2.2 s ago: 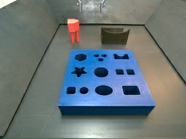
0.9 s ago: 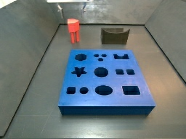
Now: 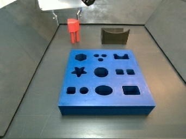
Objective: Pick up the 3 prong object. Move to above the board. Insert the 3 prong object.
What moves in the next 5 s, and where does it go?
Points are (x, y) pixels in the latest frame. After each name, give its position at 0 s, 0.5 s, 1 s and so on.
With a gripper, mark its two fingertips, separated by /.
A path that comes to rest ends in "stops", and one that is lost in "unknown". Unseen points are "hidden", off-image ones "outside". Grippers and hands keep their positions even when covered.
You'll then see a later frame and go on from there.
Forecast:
red three-prong peg: (74, 30) (73, 30) (73, 30) (73, 30) (73, 30) (72, 31) (72, 30) (72, 28) (71, 19) (70, 11) (69, 3)
gripper: (78, 23)/(60, 25) (77, 25)/(59, 28) (78, 25)/(61, 28) (82, 25)/(64, 29) (79, 28)/(68, 29) (77, 29)/(69, 29) (77, 29)/(69, 29) (77, 27)/(69, 27) (77, 19)/(68, 19) (76, 9)/(67, 10) outside

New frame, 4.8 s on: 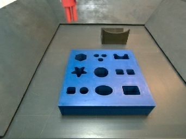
red three-prong peg: (69, 5) (68, 0) hidden hidden hidden (83, 0) (88, 0) (95, 11) (96, 18) (98, 24) (99, 31)
gripper: (75, 2)/(66, 3) outside outside outside outside outside outside (104, 4)/(88, 5) (105, 14)/(92, 16) (107, 19)/(94, 21) (108, 28)/(98, 31)

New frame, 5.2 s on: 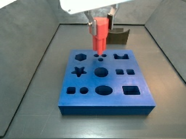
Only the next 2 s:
red three-prong peg: (99, 34) (100, 38) (100, 42) (101, 43) (102, 48)
gripper: (108, 30)/(98, 34) (108, 35)/(99, 39) (108, 38)/(99, 41) (109, 39)/(100, 42) (113, 47)/(97, 53)

